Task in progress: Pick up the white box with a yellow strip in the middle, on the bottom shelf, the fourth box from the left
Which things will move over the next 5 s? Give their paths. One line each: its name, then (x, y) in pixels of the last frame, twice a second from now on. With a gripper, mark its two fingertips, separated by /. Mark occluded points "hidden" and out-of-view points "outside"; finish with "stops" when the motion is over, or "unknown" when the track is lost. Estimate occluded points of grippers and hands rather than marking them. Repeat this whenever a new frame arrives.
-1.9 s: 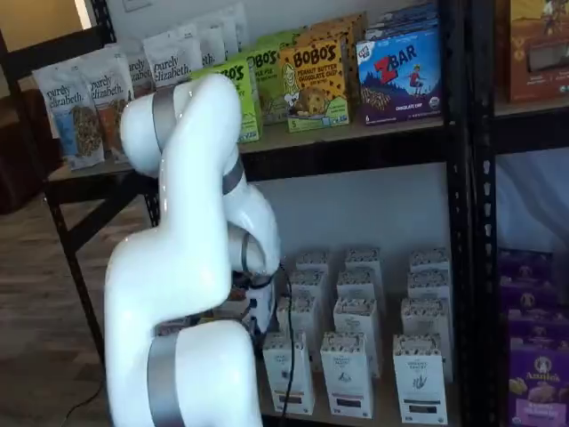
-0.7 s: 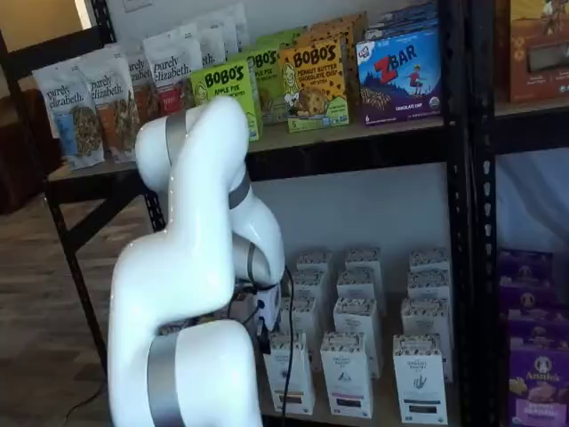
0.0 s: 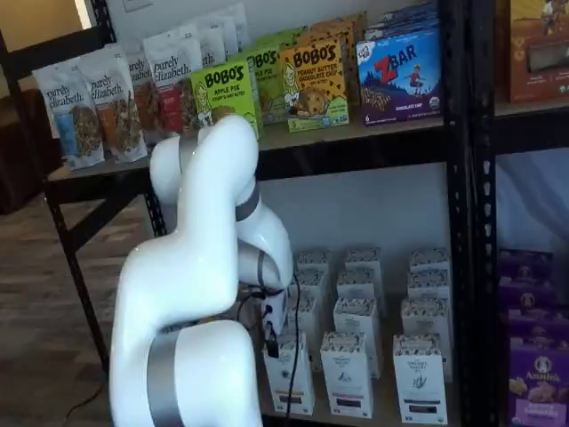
gripper: (274, 347)/(282, 320) (279, 347)/(286, 320) (281, 351)/(288, 325) (283, 352)/(290, 326) (283, 355)/(290, 329) (284, 356)/(291, 332) (285, 354)/(291, 333) (286, 353)/(292, 332) (286, 352)/(292, 331) (285, 353)/(290, 335) (284, 354)/(288, 339)

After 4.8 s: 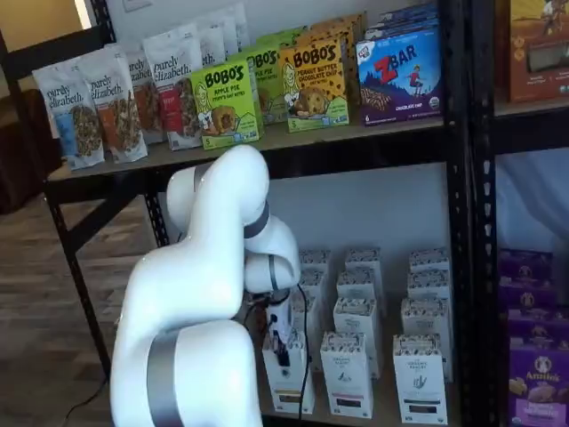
white box with yellow strip: (288, 373) (287, 372) (286, 373) (282, 377) (277, 383) (274, 386) (274, 383) (275, 375) (274, 362) (271, 348) (263, 334)
gripper: (285, 353)/(289, 338) (284, 352)/(287, 340) (282, 353)/(286, 340) (278, 357)/(282, 344) (272, 366)/(276, 353) (269, 370)/(273, 355) (269, 366)/(273, 351) (267, 355)/(272, 340) (266, 342)/(271, 327) (262, 327)/(267, 311) (254, 312)/(260, 296)

